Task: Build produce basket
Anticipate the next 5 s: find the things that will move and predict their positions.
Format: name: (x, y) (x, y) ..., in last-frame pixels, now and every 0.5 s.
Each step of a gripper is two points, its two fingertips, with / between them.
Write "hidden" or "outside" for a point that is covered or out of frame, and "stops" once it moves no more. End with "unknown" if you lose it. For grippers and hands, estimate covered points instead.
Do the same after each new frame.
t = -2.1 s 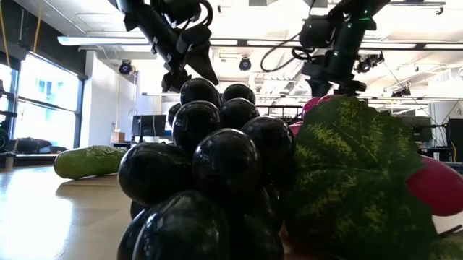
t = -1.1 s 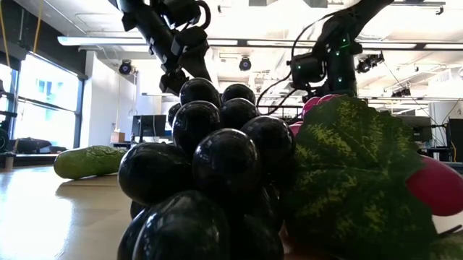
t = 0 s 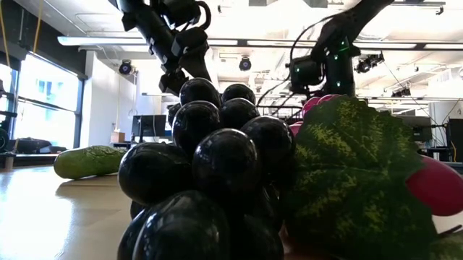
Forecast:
robot's left gripper: (198, 104)/(211, 89) (199, 104)/(210, 89) (199, 104)/(210, 89) (199, 104)/(210, 89) (199, 104)/(210, 89) (199, 97)/(208, 83) (185, 83)/(193, 67) (176, 82)/(182, 65) (143, 89)/(153, 70) (108, 113)/(130, 101) (100, 142)/(130, 129)
robot's right gripper: (344, 148)/(347, 148) (341, 143)/(356, 140) (332, 152)/(353, 151) (338, 169)/(354, 167) (341, 151)/(345, 151) (309, 88)/(314, 91) (281, 54)/(286, 61) (270, 56)/(280, 67) (267, 51)/(278, 64) (269, 53)/(280, 67) (270, 53)/(280, 67)

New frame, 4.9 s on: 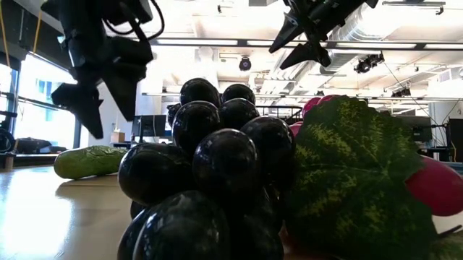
light green cucumber: (95, 162) (95, 162) (87, 161) (120, 125) (164, 81) (195, 58) hidden hidden hidden hidden hidden
robot's left gripper: (102, 138)/(131, 123) (99, 160)/(130, 153) (96, 171)/(115, 170) (129, 149)/(135, 146) (174, 82)/(179, 75) (205, 61)/(209, 55) (209, 63)/(217, 56) (206, 68)/(214, 62) stops
robot's right gripper: (270, 53)/(280, 67) (272, 54)/(281, 69) (276, 60)/(286, 73) (278, 61)/(289, 75) (303, 72)/(316, 87) (319, 68)/(336, 84) (355, 69)/(378, 83) (412, 75)/(439, 82) outside outside outside

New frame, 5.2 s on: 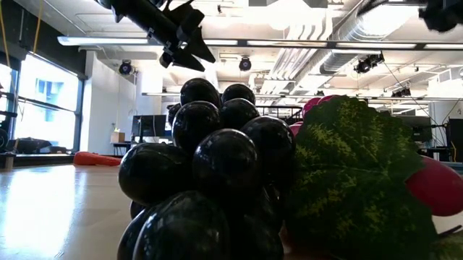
dark green cucumber: hidden hidden hidden hidden hidden (333, 49) (302, 46) (278, 70) (267, 97) (261, 119) (262, 119)
robot's left gripper: (205, 69)/(214, 62) (205, 69)/(214, 62) (205, 69)/(214, 62) (203, 72)/(212, 65) (198, 79)/(206, 73) (183, 88)/(190, 85) (172, 82)/(179, 80) (153, 91)/(162, 89) (131, 98)/(142, 98) (127, 99)/(139, 99) (106, 106)/(110, 108)
robot's right gripper: outside outside outside outside (418, 117)/(435, 128) (315, 60)/(328, 73) (280, 53)/(288, 60) (265, 74)/(273, 80) (261, 102)/(269, 108) (256, 96)/(266, 103) (256, 82)/(265, 87)

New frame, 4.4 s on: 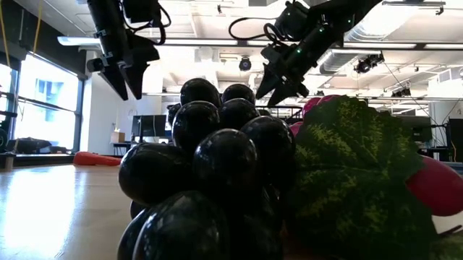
orange carrot: (100, 160) (100, 160) (100, 160) (100, 160) (100, 160) (100, 160) (101, 160) (101, 151) (140, 104) (179, 70) (205, 68)
robot's left gripper: (127, 99)/(138, 99) (105, 103)/(112, 106) (105, 122)/(96, 124) (104, 138)/(94, 141) (106, 153)/(95, 157) (109, 159)/(97, 163) (105, 163)/(98, 165) (109, 153)/(108, 154) (147, 101)/(147, 101) (186, 64)/(186, 64) (215, 72)/(216, 72)
robot's right gripper: (257, 98)/(267, 106) (256, 83)/(264, 88) (259, 84)/(267, 89) (259, 84)/(267, 89) (259, 83)/(267, 89) (259, 84)/(268, 90) (259, 83)/(268, 90) (257, 82)/(266, 88) (252, 78)/(262, 86) (254, 79)/(265, 89) (262, 85)/(275, 95)

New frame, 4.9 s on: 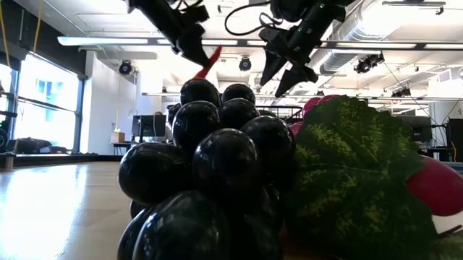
round orange fruit: hidden hidden hidden hidden hidden hidden hidden hidden hidden (326, 101) (299, 62)
robot's left gripper: (211, 68)/(211, 68) (221, 89)/(223, 90) (217, 84)/(222, 86) (214, 67)/(218, 68) (214, 66)/(218, 68) (214, 66)/(218, 68) (214, 66)/(218, 68) (214, 66)/(218, 68) (214, 66)/(218, 68) (212, 67)/(216, 69) (201, 75)/(204, 76)
robot's right gripper: (262, 85)/(275, 95) (260, 82)/(274, 93) (263, 85)/(278, 95) (271, 90)/(288, 100) (319, 110)/(330, 110) (337, 130)/(343, 127) (345, 149)/(348, 146) (348, 165)/(353, 161) (351, 165)/(355, 163) (333, 124)/(341, 127) (293, 66)/(300, 73)

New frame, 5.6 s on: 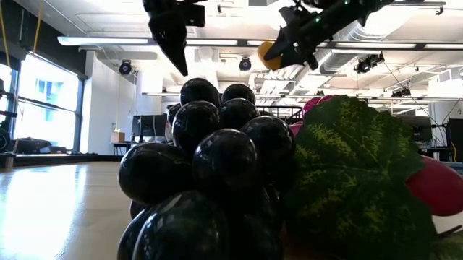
round orange fruit: (272, 55) (265, 75) (258, 95) (251, 115) stops
robot's left gripper: (186, 76)/(186, 75) (171, 67)/(171, 64) (151, 57)/(150, 50) (127, 51)/(125, 40) (103, 35)/(104, 17) (43, 15)/outside outside outside outside outside outside
robot's right gripper: (265, 60)/(271, 68) (257, 86)/(267, 94) (252, 79)/(265, 90) (247, 71)/(258, 84) (245, 66)/(255, 81) (245, 60)/(251, 77) stops

